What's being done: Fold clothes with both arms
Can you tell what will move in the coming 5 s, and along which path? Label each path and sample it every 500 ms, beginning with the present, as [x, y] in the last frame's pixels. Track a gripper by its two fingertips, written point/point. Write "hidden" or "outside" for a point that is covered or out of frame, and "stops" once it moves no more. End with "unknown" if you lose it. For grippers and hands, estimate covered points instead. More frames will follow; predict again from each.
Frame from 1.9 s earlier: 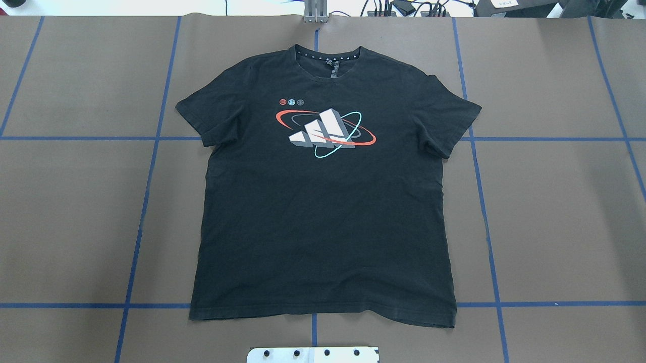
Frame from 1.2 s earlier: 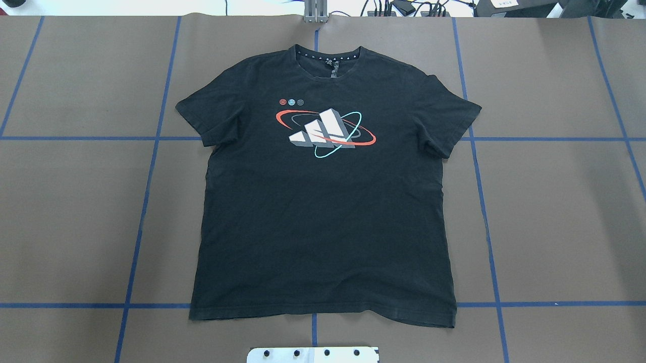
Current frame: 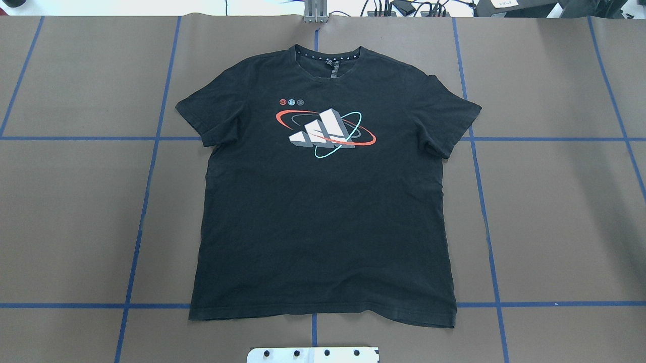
robot's left gripper: outside outside [26, 49]/[63, 56] [111, 63]/[145, 62] [157, 81]/[188, 80] [166, 87]/[197, 90] [166, 89]/[193, 94] [168, 95]/[191, 99] [167, 102]/[187, 106] [170, 102]/[188, 105] [173, 103]/[191, 107]
robot's right gripper: outside [639, 97]/outside [577, 91]/[613, 85] [542, 87]/[579, 84] stops

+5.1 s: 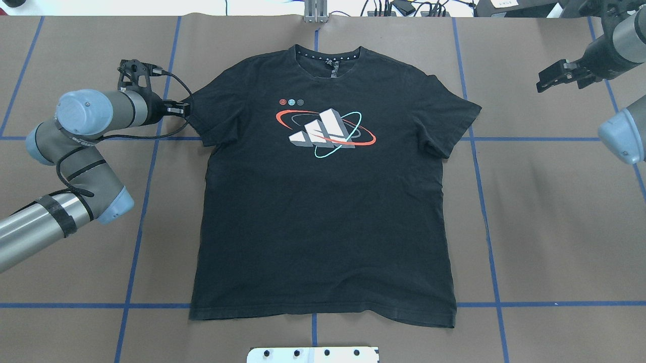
robot's left gripper: [174, 104]/[191, 107] [180, 107]/[190, 108] [186, 105]/[187, 105] [206, 92]/[207, 92] [258, 96]/[259, 95] [280, 109]/[281, 108] [275, 104]/[297, 100] [268, 101]/[303, 95] stops
robot's right gripper: [539, 89]/[576, 85] [539, 89]/[577, 85] [539, 89]/[577, 85] [539, 89]/[577, 85] [538, 89]/[576, 85] [538, 89]/[576, 85] [524, 84]/[561, 80] [474, 85]/[506, 85] [460, 97]/[489, 97] [463, 105]/[484, 104] [468, 107]/[480, 107]

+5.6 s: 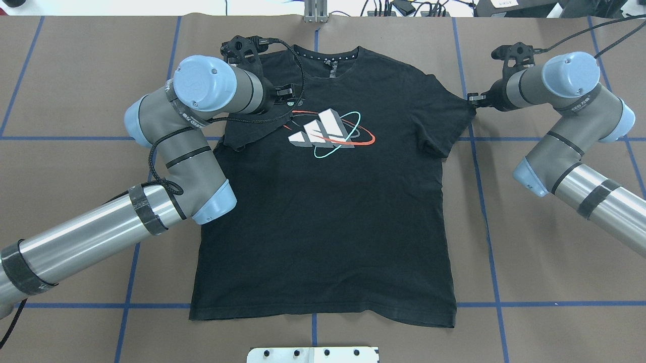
robot's left gripper: [264, 103]/[299, 98] [248, 95]/[283, 93] [230, 94]/[265, 94] [227, 93]/[262, 94] [227, 93]/[262, 94] [226, 92]/[262, 93] [207, 105]/[243, 106] [192, 151]/[228, 148] [187, 228]/[224, 224] [185, 289]/[225, 284] [183, 303]/[221, 299]
robot's right gripper: [470, 104]/[471, 104] [453, 86]/[453, 86] [426, 77]/[426, 77] [380, 80]/[380, 80] [364, 79]/[364, 79] [351, 79]/[372, 82] [374, 95]/[412, 99] [434, 149]/[474, 151] [441, 204]/[482, 208] [443, 234]/[486, 239] [442, 236]/[485, 241]

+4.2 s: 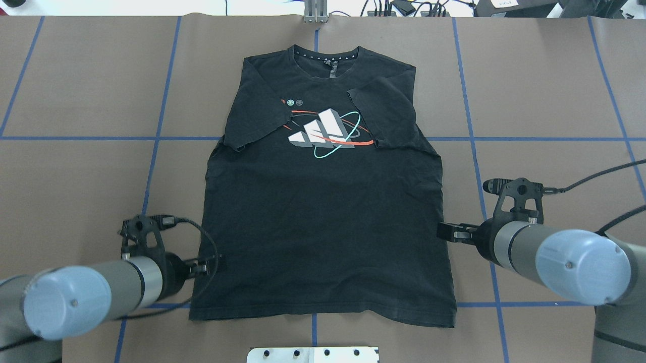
robot's left gripper: [187, 262]/[224, 258] [183, 301]/[223, 297] [183, 304]/[220, 300] [188, 307]/[217, 304] [192, 314]/[216, 311] [196, 315]/[209, 314] [194, 314]/[194, 314] [199, 314]/[199, 314] [202, 314]/[203, 314] stops
robot's right gripper: [443, 226]/[486, 230] [443, 236]/[485, 240] [442, 236]/[485, 241] [442, 237]/[484, 241] [442, 238]/[484, 242] [441, 239]/[483, 243] [439, 243]/[481, 247] [426, 264]/[468, 269] [423, 294]/[463, 297] [425, 309]/[452, 311] [432, 310]/[452, 312]

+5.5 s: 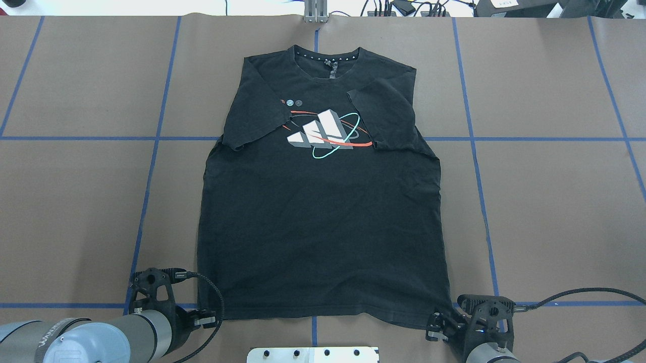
robot's right gripper: [434, 311]/[451, 312] [441, 311]/[444, 311] [440, 308]/[440, 308] [446, 296]/[446, 296] [437, 300]/[437, 300] [425, 302]/[447, 303] [423, 306]/[464, 308] [427, 314]/[466, 316] [432, 318]/[456, 319] [438, 319]/[449, 319] [442, 319]/[443, 319]

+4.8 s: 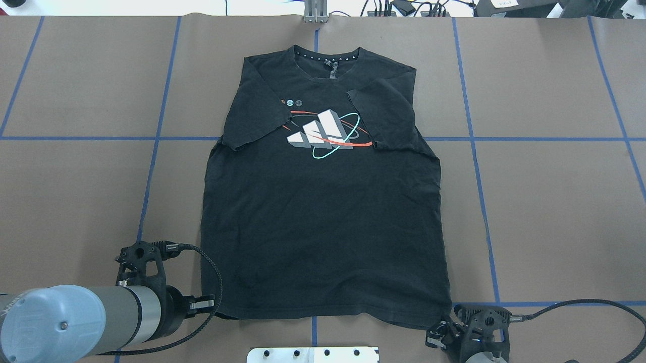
black printed T-shirt: [325, 193] [325, 193] [330, 205] [337, 225] [337, 212] [337, 198] [337, 181] [336, 164] [336, 155] [335, 146] [335, 142]
robot's left gripper: [207, 305]/[207, 305] [207, 304]/[207, 304] [208, 312]/[208, 312] [196, 330]/[196, 330] [199, 283]/[199, 283] [204, 186]/[205, 186] [224, 125]/[225, 125] [227, 91]/[228, 91] [240, 79]/[240, 79] [237, 62]/[237, 62] [237, 66]/[238, 66]
robot's right gripper: [443, 319]/[443, 319] [441, 318]/[442, 318] [455, 324]/[456, 324] [481, 357]/[482, 358] [485, 315]/[485, 315] [464, 255]/[465, 255] [455, 178]/[456, 178] [456, 117]/[456, 117] [445, 83]/[446, 83] [441, 65]/[442, 65] [442, 69]/[443, 69]

